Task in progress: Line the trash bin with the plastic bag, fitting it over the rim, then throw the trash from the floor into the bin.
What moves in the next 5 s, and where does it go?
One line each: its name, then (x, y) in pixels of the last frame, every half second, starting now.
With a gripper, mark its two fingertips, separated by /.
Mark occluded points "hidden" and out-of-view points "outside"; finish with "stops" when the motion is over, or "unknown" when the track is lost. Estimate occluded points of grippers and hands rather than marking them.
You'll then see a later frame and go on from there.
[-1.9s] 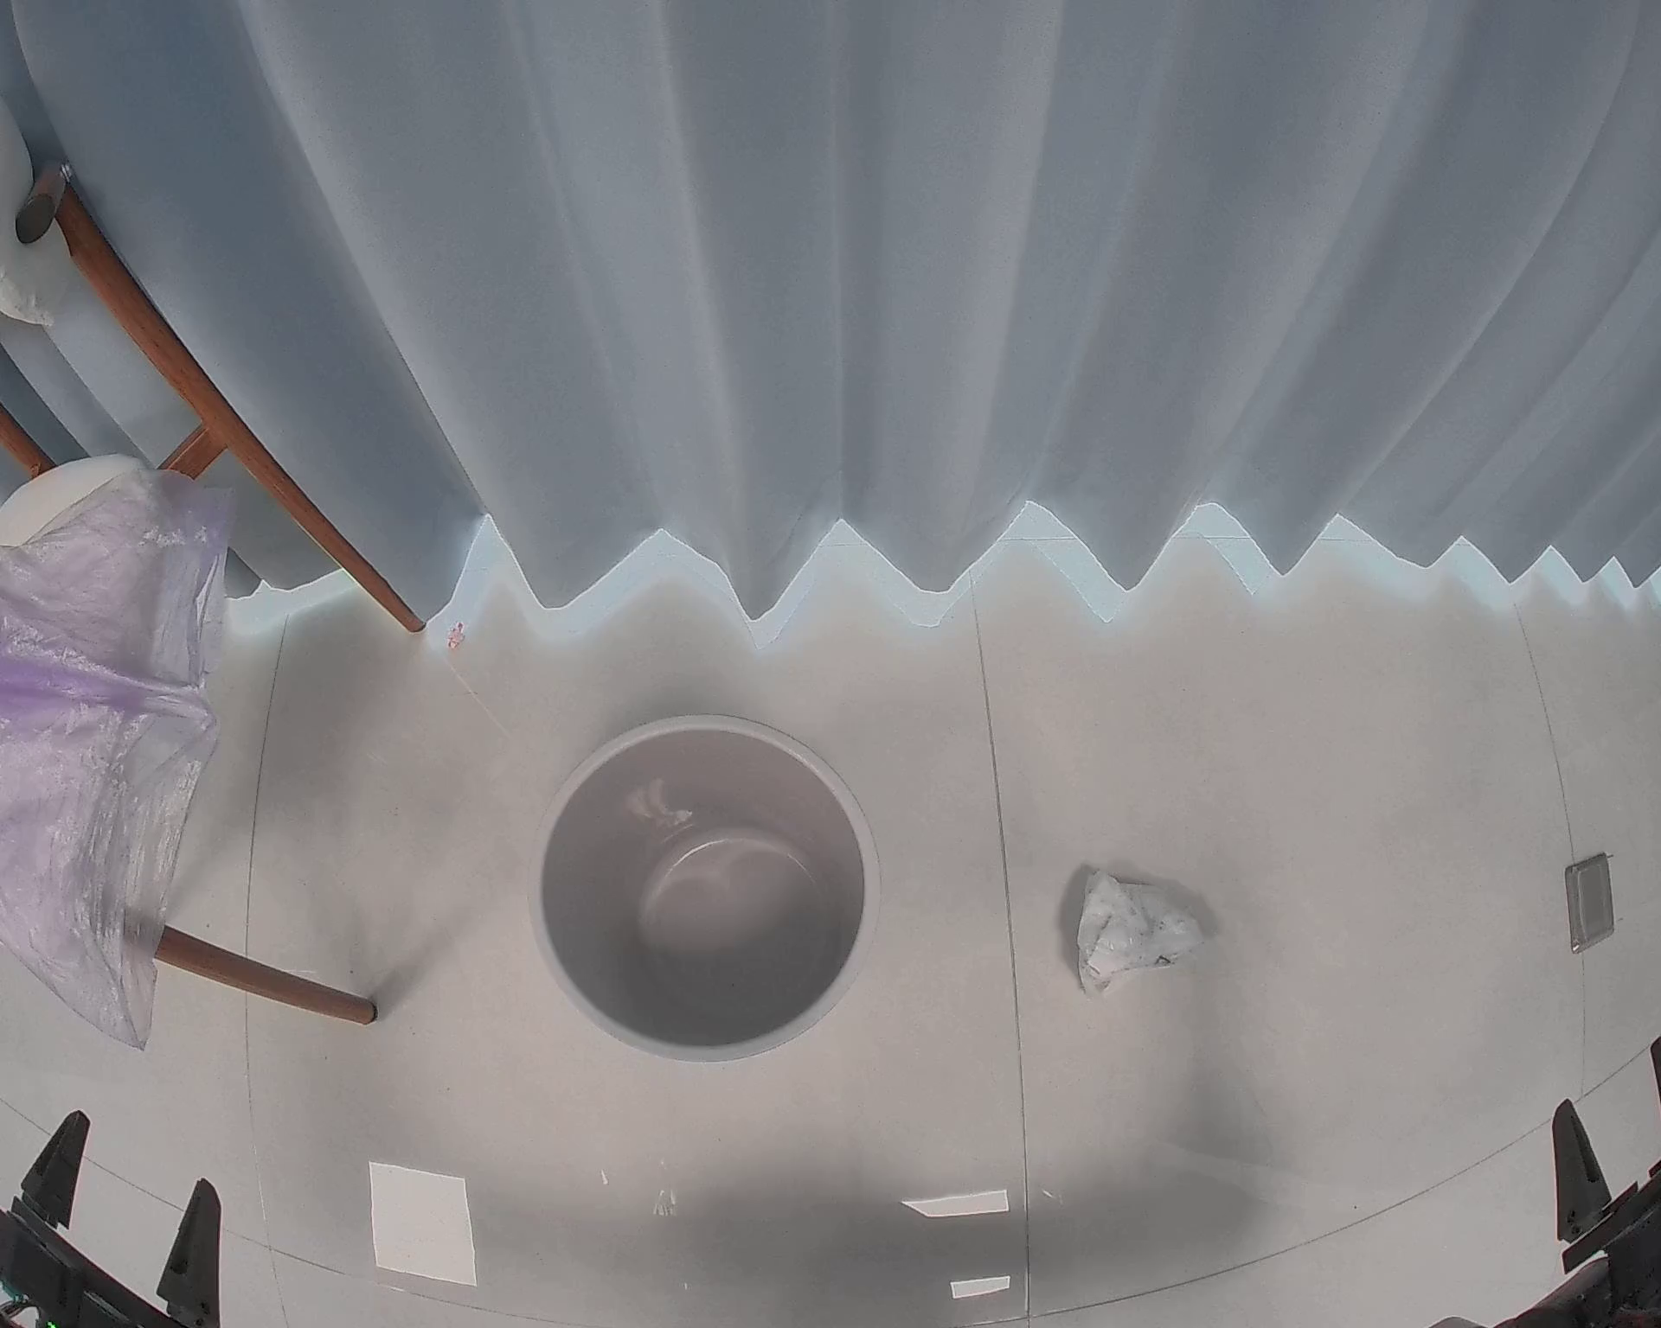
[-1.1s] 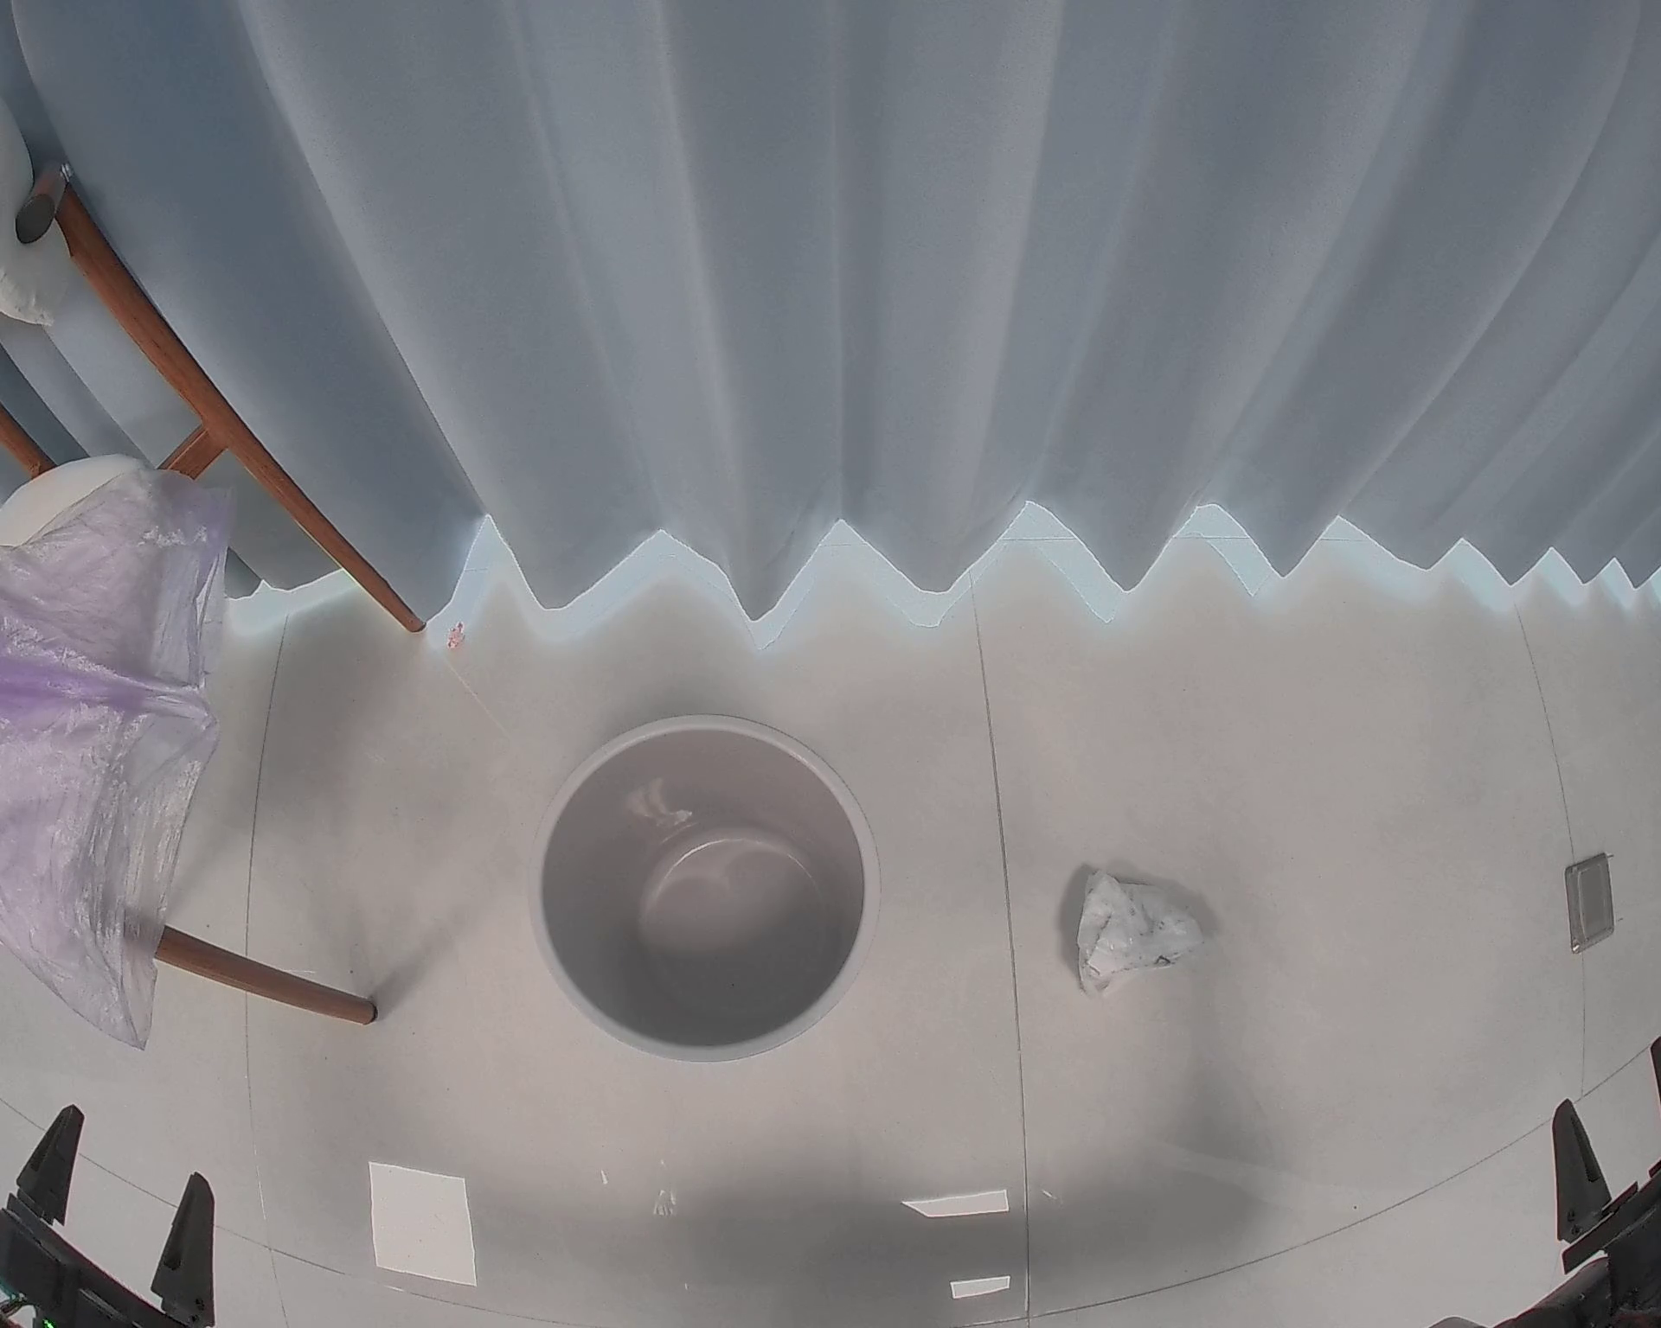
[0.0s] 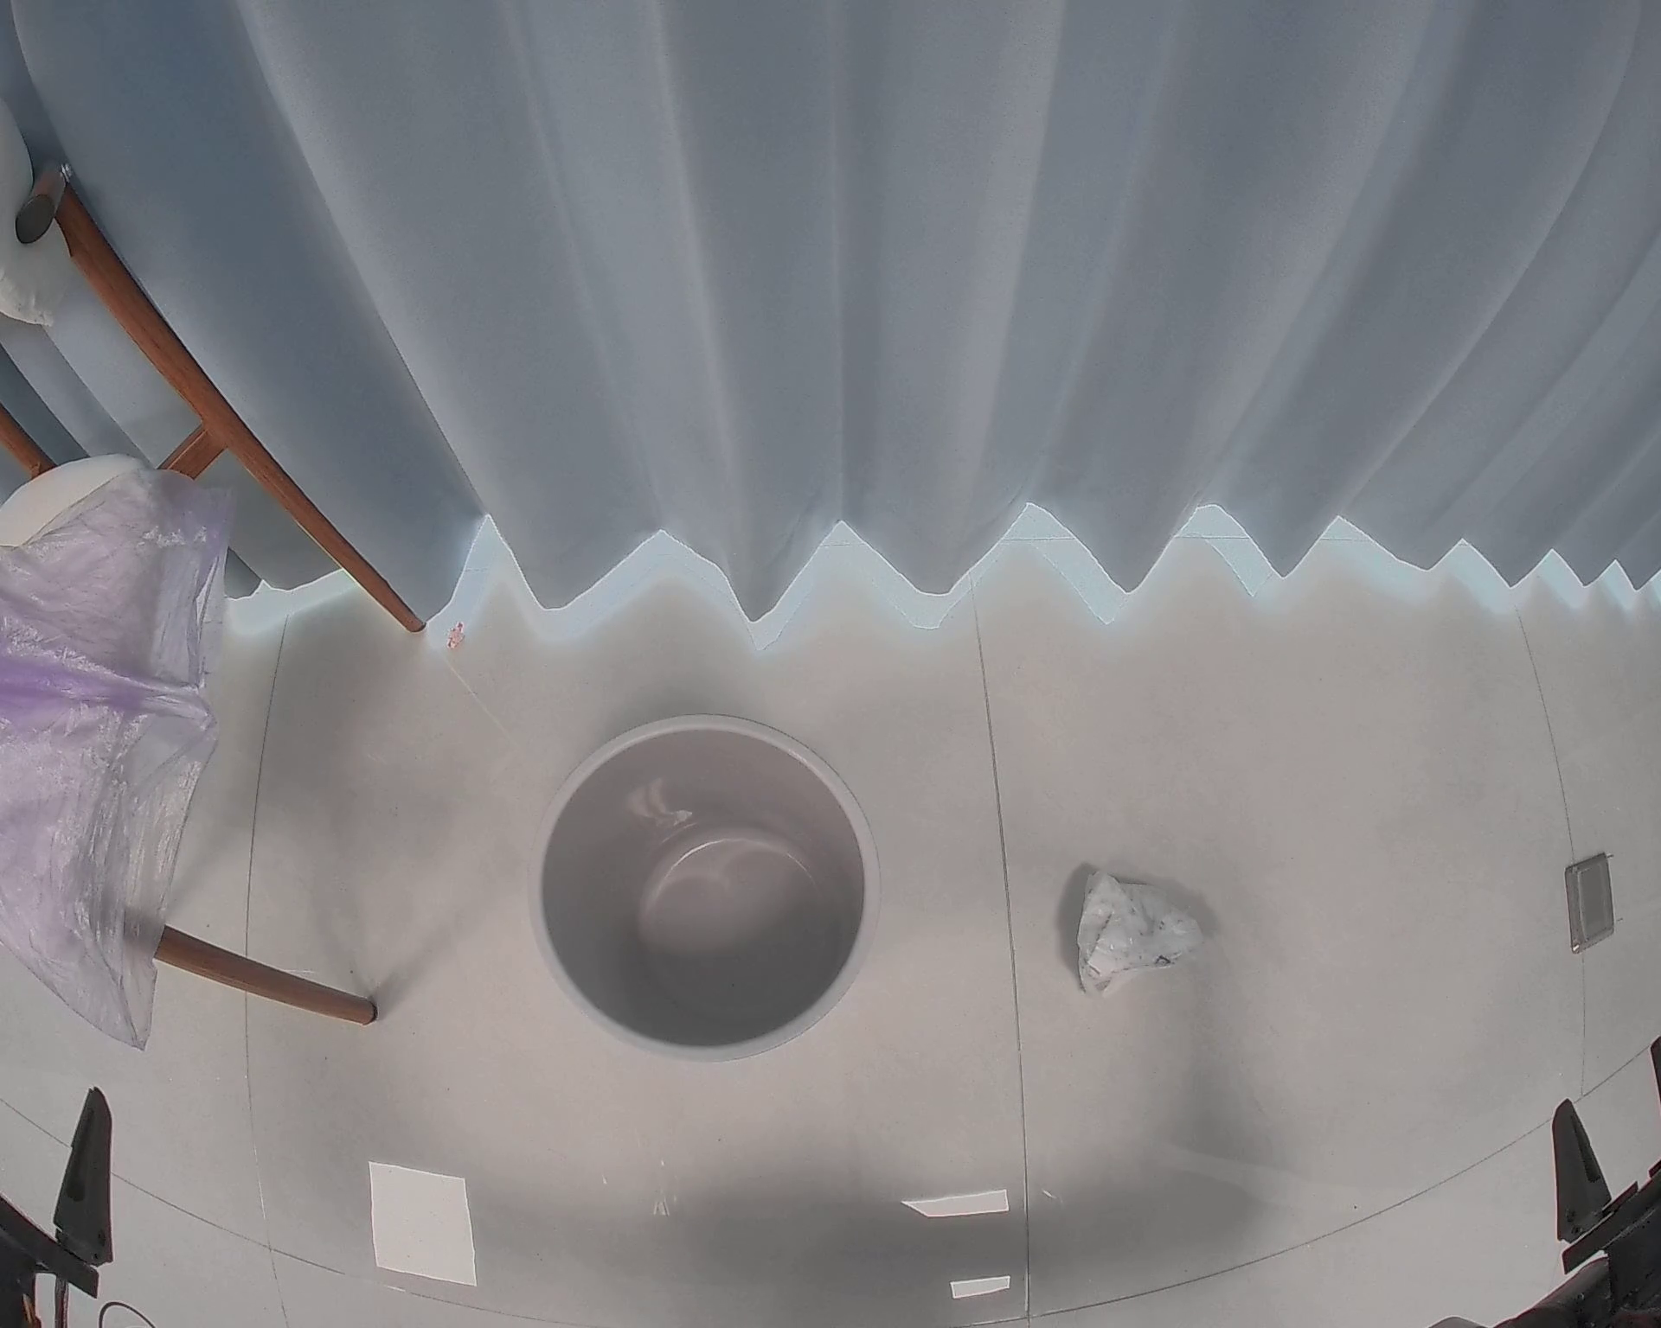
purple plastic bag: (99, 726) (99, 726) (99, 726) (99, 726) (99, 726) (99, 726) (99, 726) (99, 726) (101, 721) (113, 709) (140, 708)
robot's left gripper: outside/(96, 1093) outside/(97, 1065) outside/(113, 989) (57, 787)/(166, 938) (89, 724)/(195, 855) (110, 734)/(208, 857) (90, 732)/(177, 856) (99, 727)/(180, 850) (116, 757)/(137, 789) (134, 745)/(139, 750) (203, 733)/(209, 737)

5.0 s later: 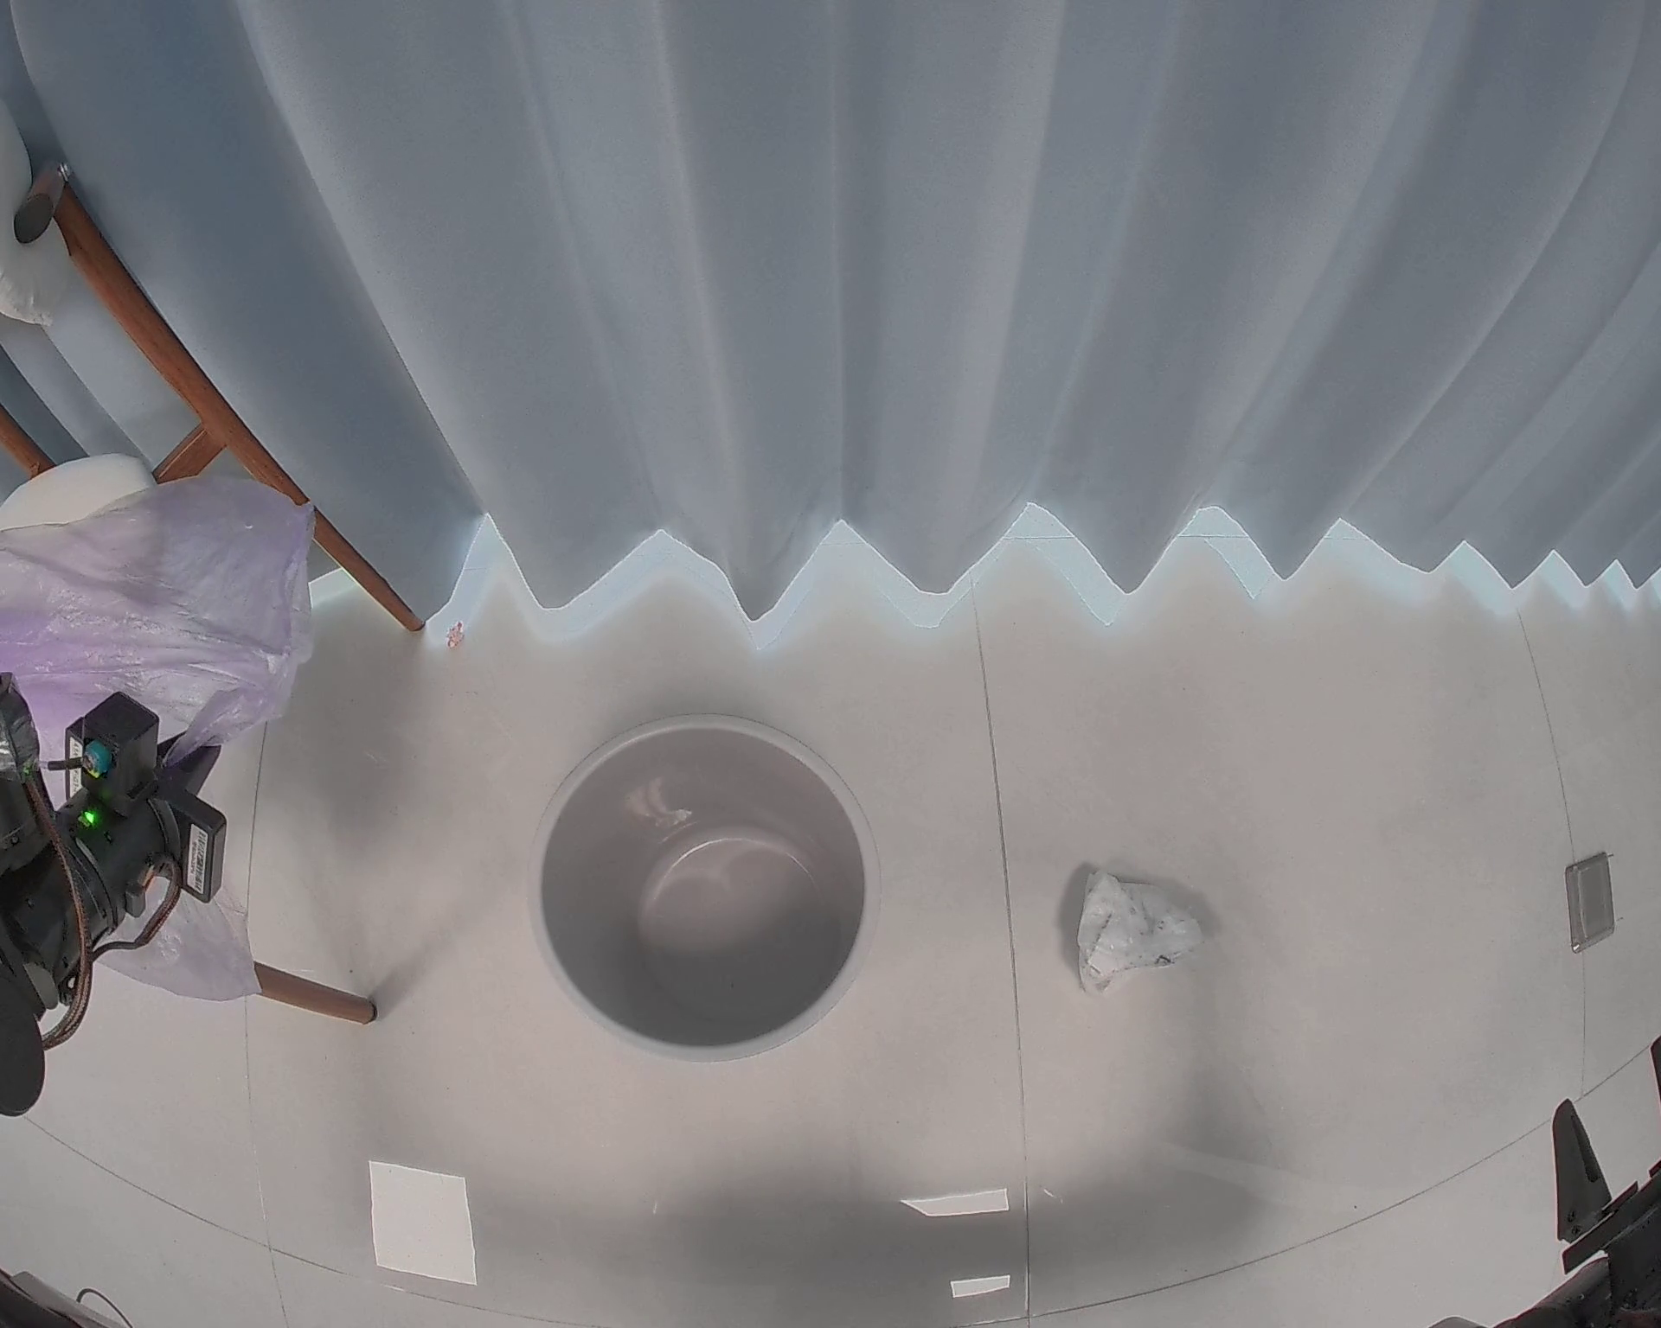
purple plastic bag: (143, 708) (169, 742) (195, 770) (223, 792) (270, 800) (347, 786) (431, 767) (532, 752) (697, 748) (753, 713) (769, 681)
robot's left gripper: (206, 737)/(212, 741) (252, 772)/(258, 775) (296, 813)/(302, 816) (356, 819)/(362, 822) (425, 807)/(431, 811) (494, 794)/(501, 799) (583, 748)/(591, 752) (640, 716)/(648, 721) (695, 705)/(704, 711) (738, 671)/(748, 677) (706, 631)/(717, 637)

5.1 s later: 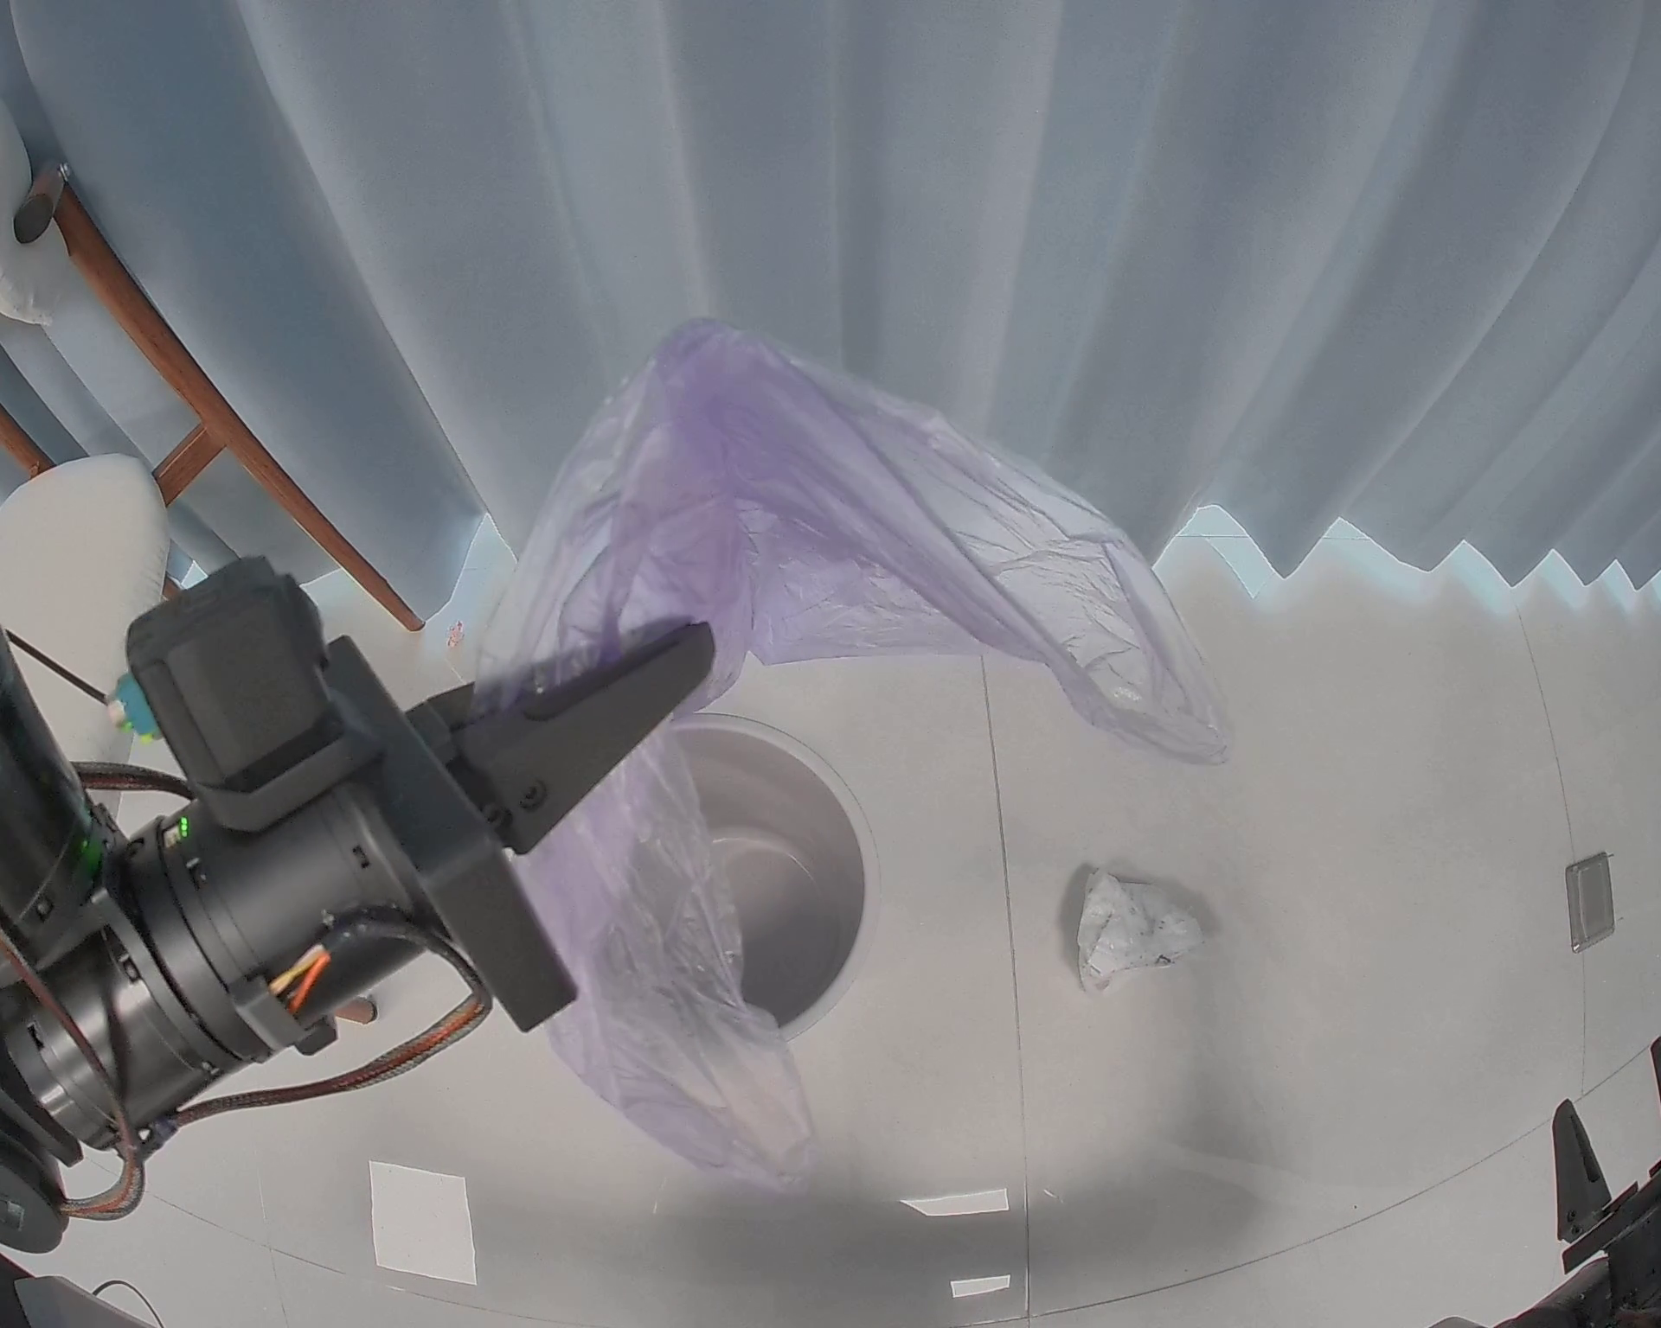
purple plastic bag: (763, 674) (701, 734) (662, 786) (688, 812) (701, 853) (709, 835) (743, 777) (786, 739) (838, 680) (818, 685) (812, 693)
robot's left gripper: (680, 635)/(690, 641) (597, 706)/(606, 713) (560, 763)/(569, 771) (585, 809)/(593, 816) (600, 817)/(607, 822) (607, 796)/(613, 798) (649, 732)/(653, 734) (728, 718)/(732, 720) (768, 617)/(773, 619) (741, 628)/(747, 629) (735, 643)/(741, 645)

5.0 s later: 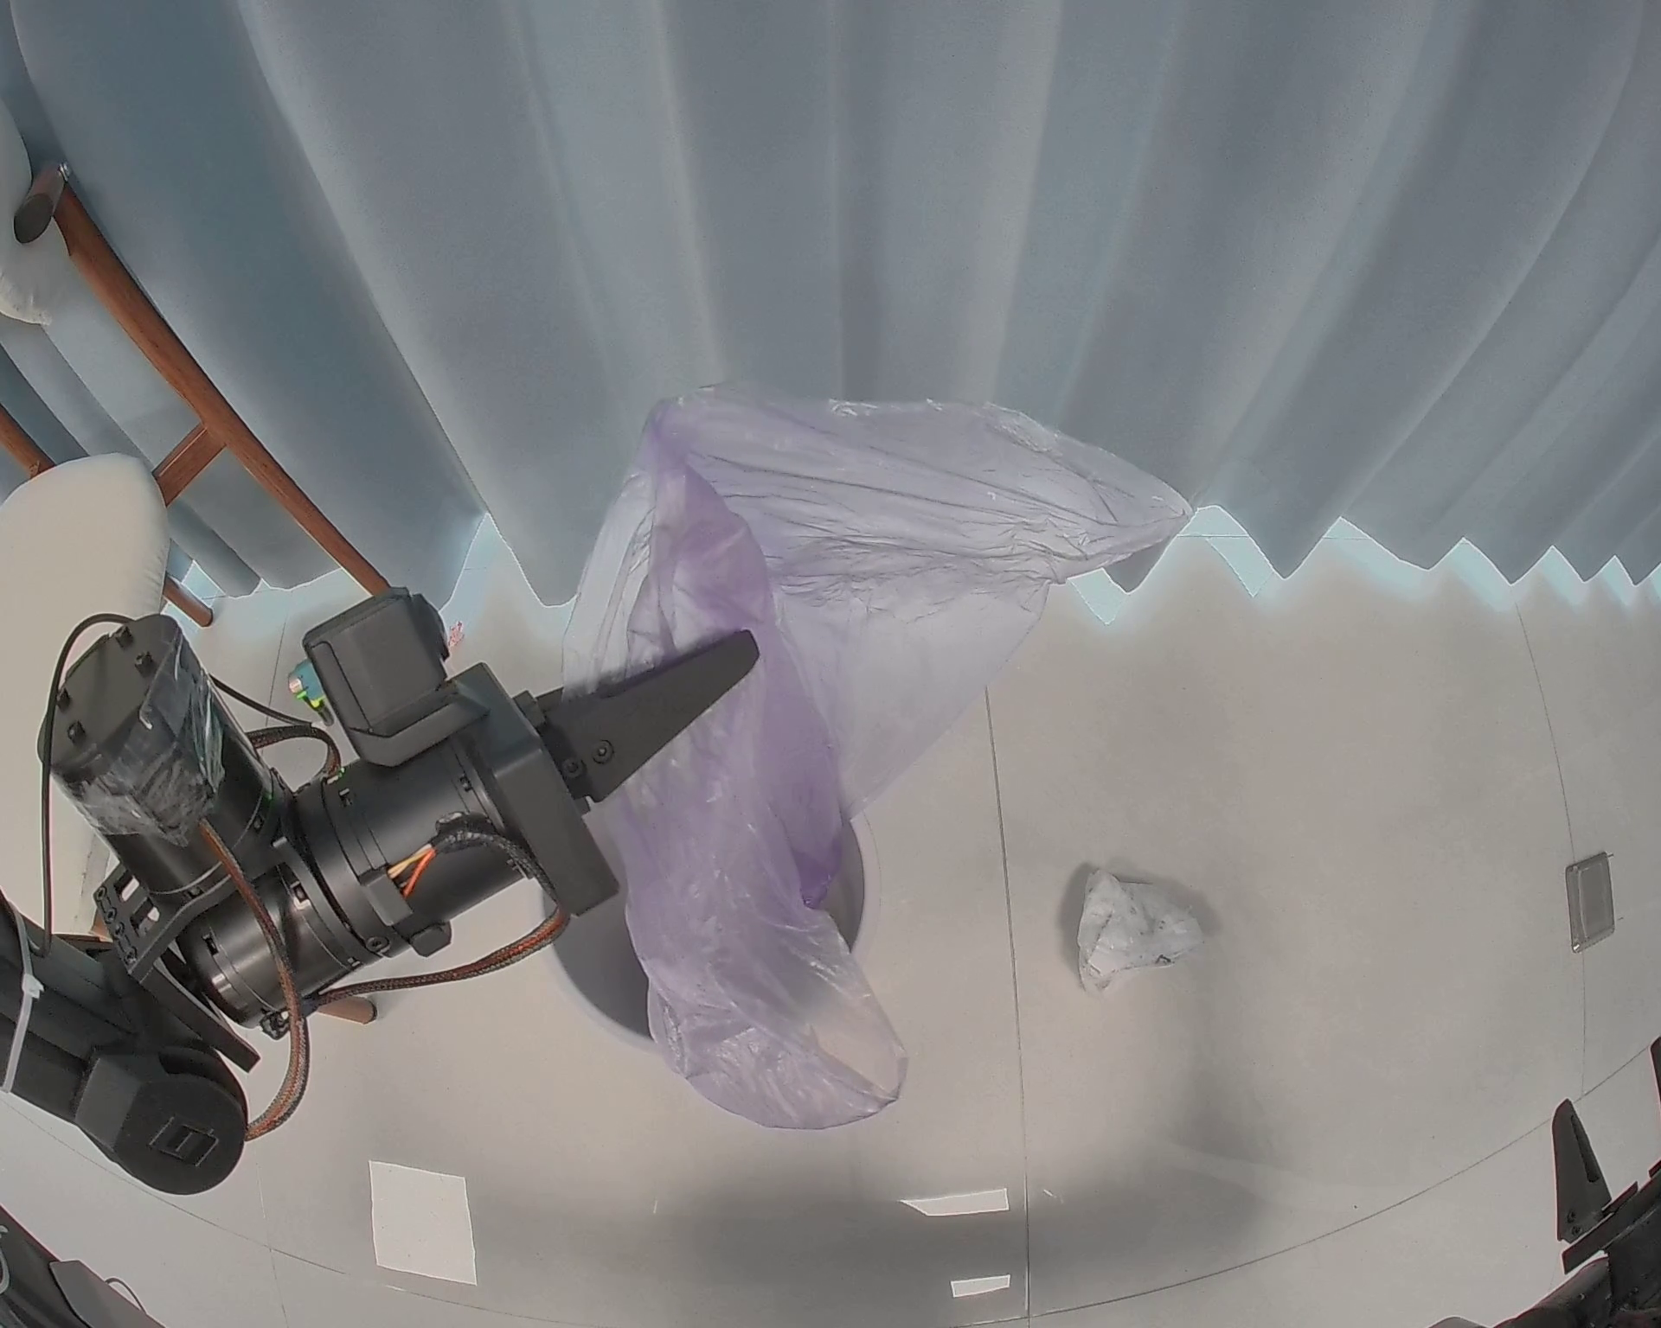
purple plastic bag: (812, 693) (830, 716) (836, 724) (836, 724) (835, 723) (830, 720) (821, 721) (810, 729) (799, 744) (786, 760) (782, 758)
robot's left gripper: (735, 643)/(741, 645) (748, 673)/(753, 675) (757, 688)/(762, 691) (757, 690)/(763, 693) (755, 685)/(760, 688) (750, 687)/(755, 690) (747, 695)/(753, 698) (754, 714)/(760, 717) (752, 727)/(758, 730) (713, 734)/(718, 738) (715, 696)/(721, 700)
robot's right gripper: (1566, 1109)/(1654, 1052) (1565, 1110)/(1654, 1052) (1564, 1110)/(1654, 1052) (1625, 1052)/outside (1639, 1007)/outside (1570, 988)/(1612, 985) (1501, 914)/(1549, 926) (1366, 968)/(1426, 930) (1288, 886)/(1379, 868) (1126, 792)/(1227, 807) (1100, 807)/(1206, 822)

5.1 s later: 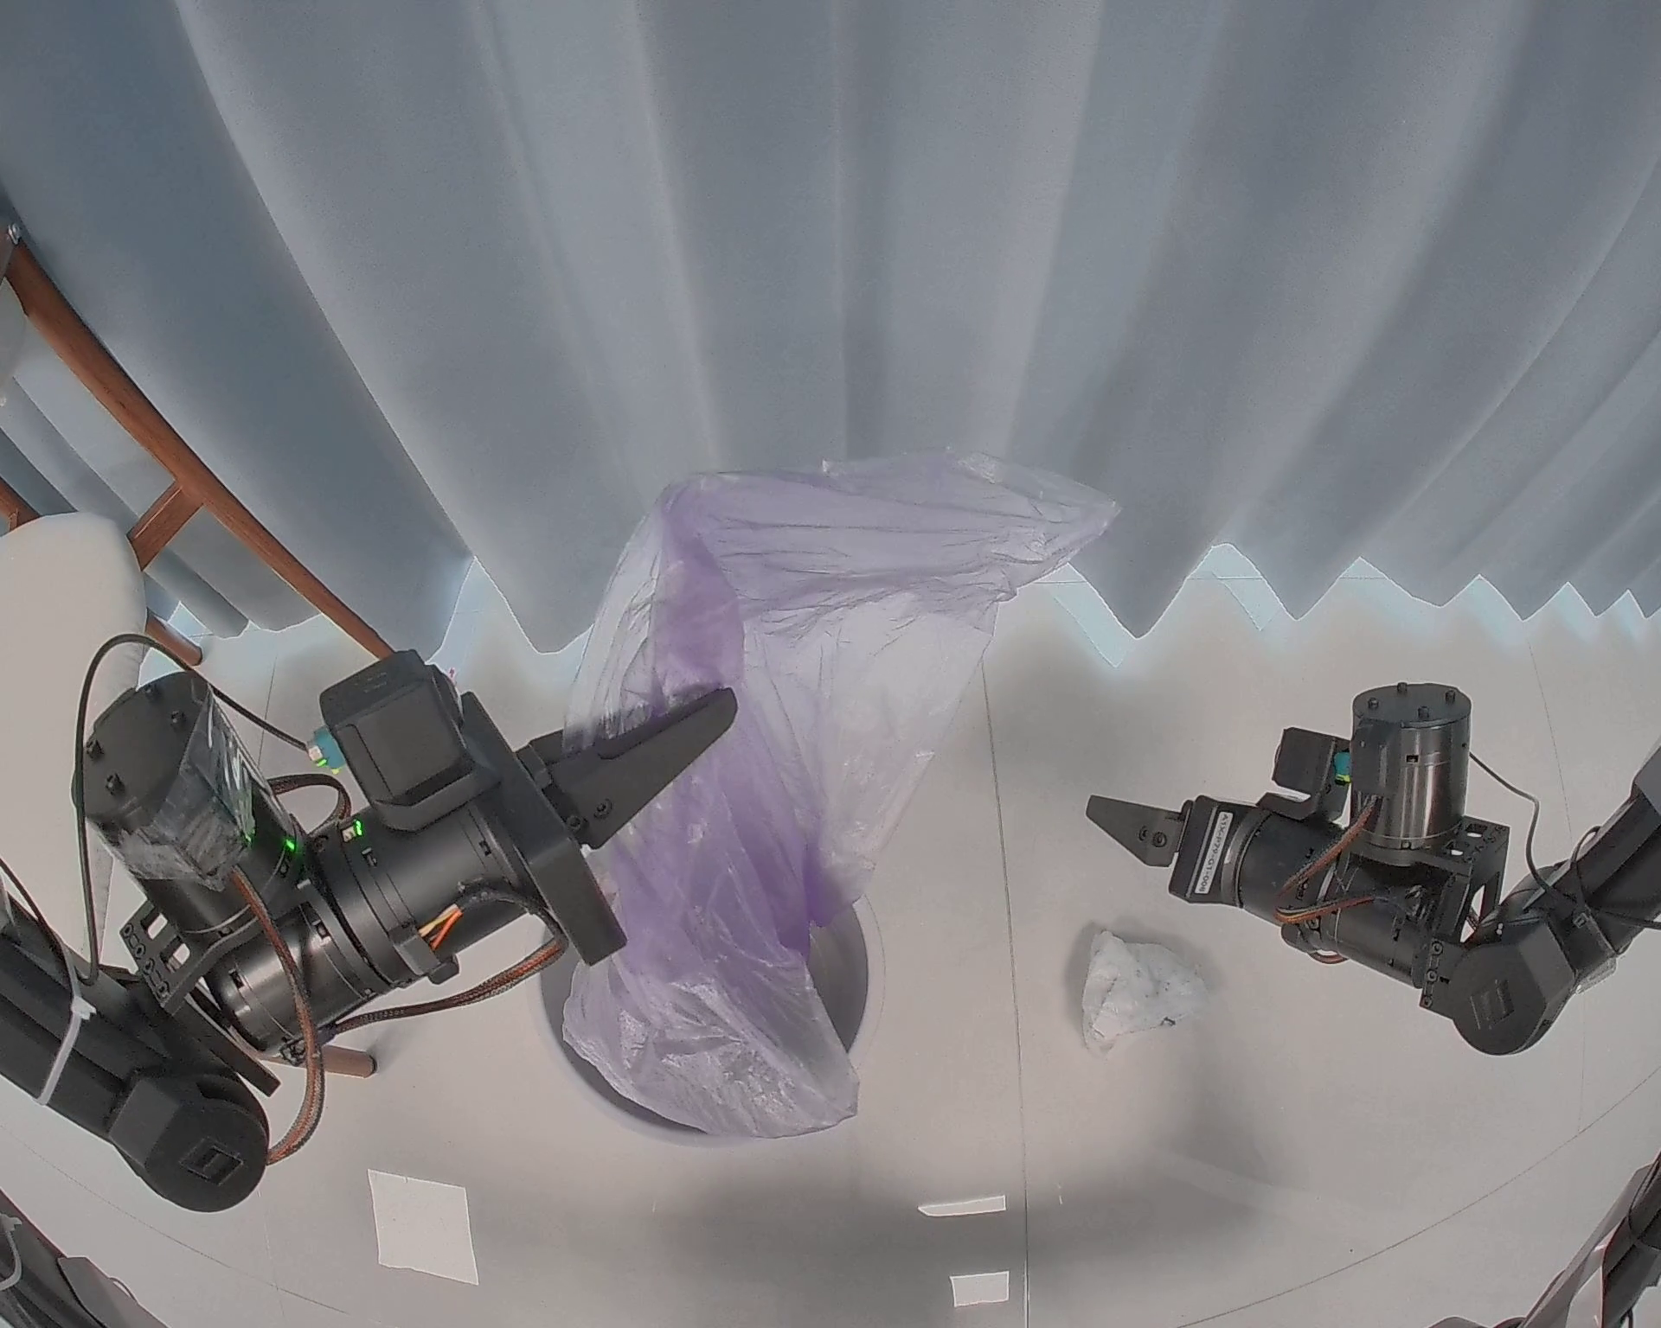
purple plastic bag: (781, 757) (825, 788) (882, 820) (884, 823) (874, 828) (874, 863) (875, 890) (862, 869) (859, 866) (857, 866) (832, 846)
robot's left gripper: (715, 694)/(721, 699) (768, 740)/(775, 745) (831, 774)/(838, 780) (841, 782)/(848, 789) (834, 770)/(842, 776) (844, 815)/(851, 820) (820, 830)/(827, 834) (809, 815)/(815, 819) (809, 810)/(815, 815) (808, 811)/(814, 816) (762, 810)/(769, 813)
robot's right gripper: (1097, 813)/(1204, 825) (1093, 841)/(1202, 843) (1109, 752)/(1216, 752) (1070, 765)/(1077, 765) (938, 855)/(944, 854) (874, 958)/(881, 956) (902, 1058)/(908, 1055) (873, 1169)/(879, 1165) (761, 1281)/(767, 1277) (653, 1224)/(659, 1220) (712, 1006)/(719, 1005)

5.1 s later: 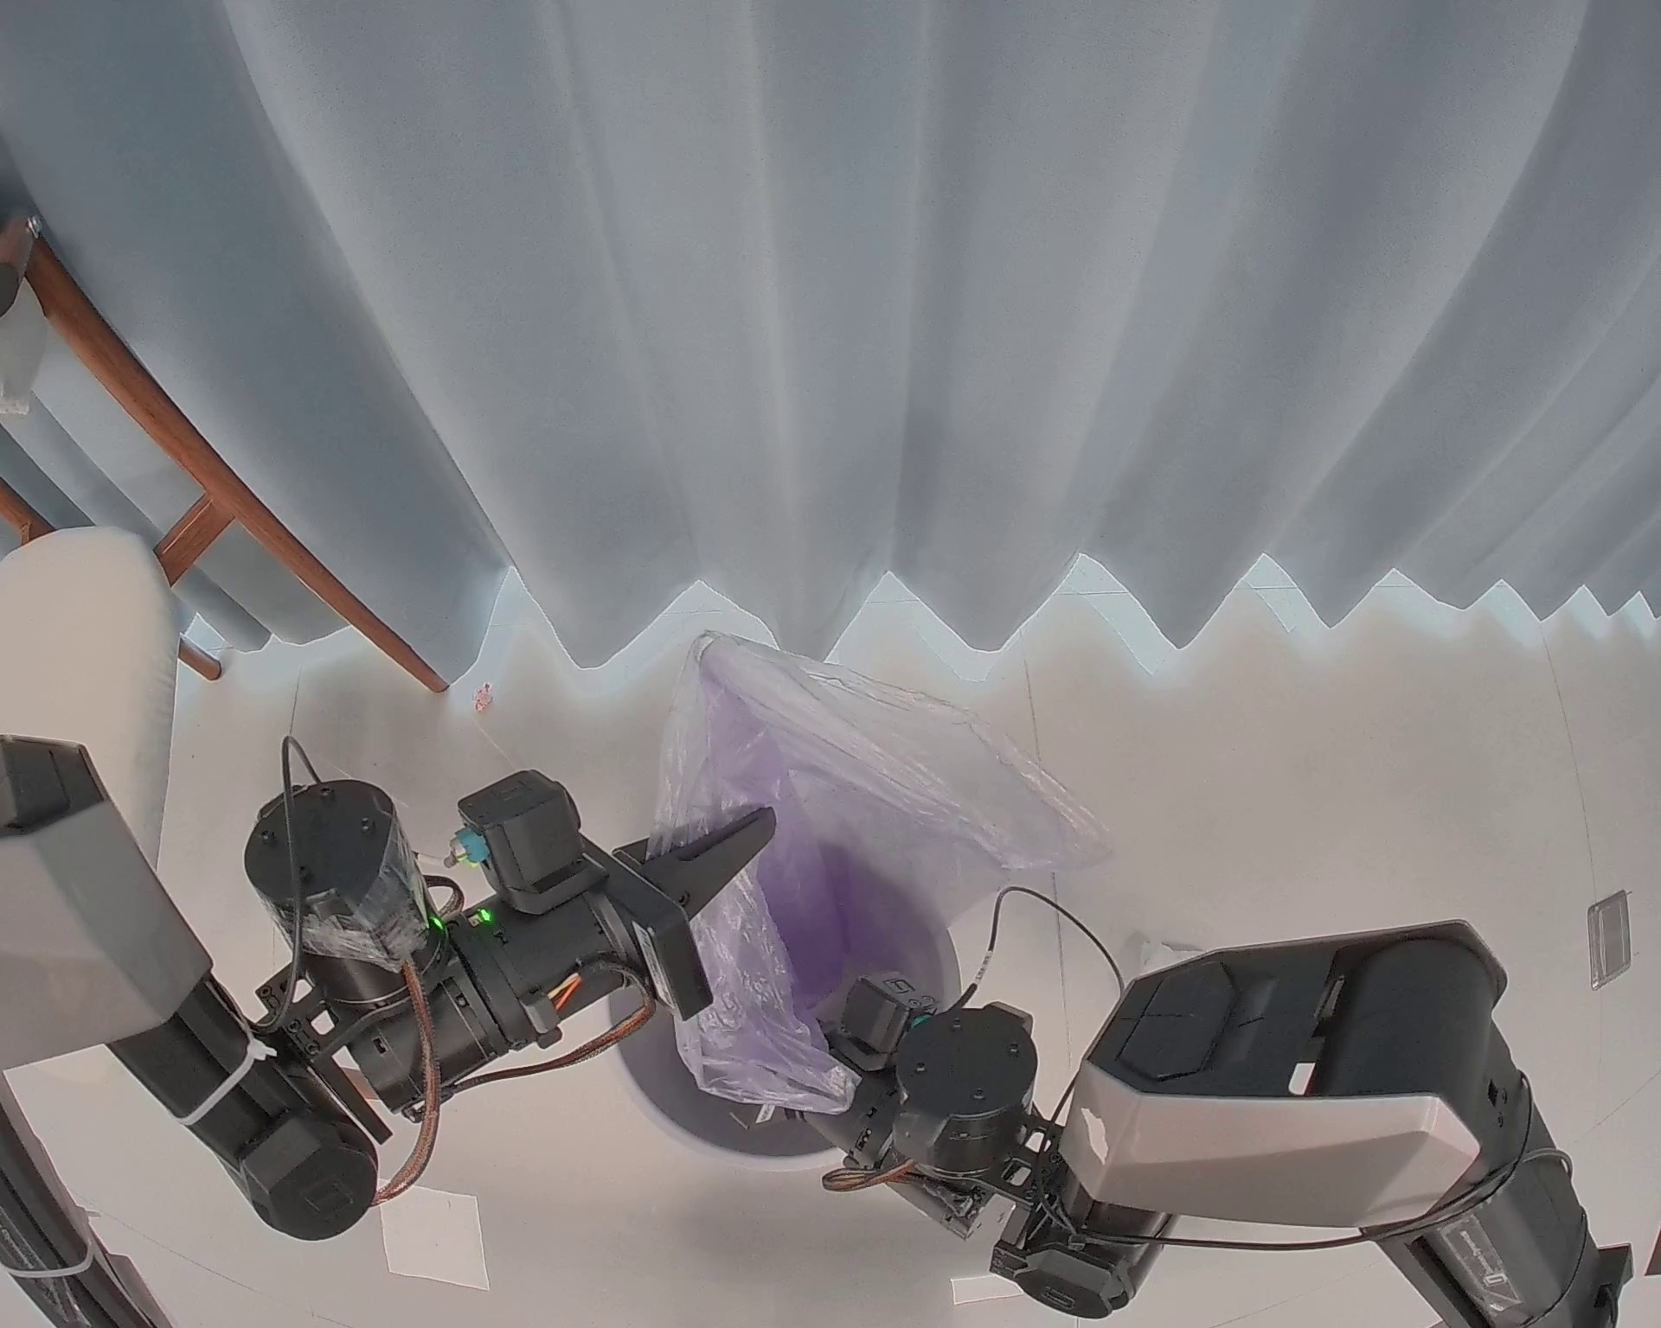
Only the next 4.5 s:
purple plastic bag: (825, 840) (805, 879) (799, 923) (802, 923) (807, 921) (808, 921) (798, 925) (794, 922) (797, 910) (802, 908)
robot's left gripper: (758, 814)/(764, 818) (748, 840)/(754, 844) (741, 912)/(748, 916) (739, 914)/(745, 919) (740, 911)/(747, 916) (742, 914)/(749, 919) (738, 909)/(744, 913) (737, 905)/(743, 910) (733, 893)/(740, 898) (743, 886)/(750, 891)
robot's right gripper: (727, 992)/(734, 991) (797, 1195)/(804, 1193) (959, 1140)/(1055, 1124) (1000, 943)/(1085, 990) (1018, 880)/(1102, 933) (1031, 832)/(1110, 892) (1026, 841)/(1106, 898) (979, 895)/(1068, 941) (990, 839)/(1079, 890) (1046, 846)/(1051, 848)

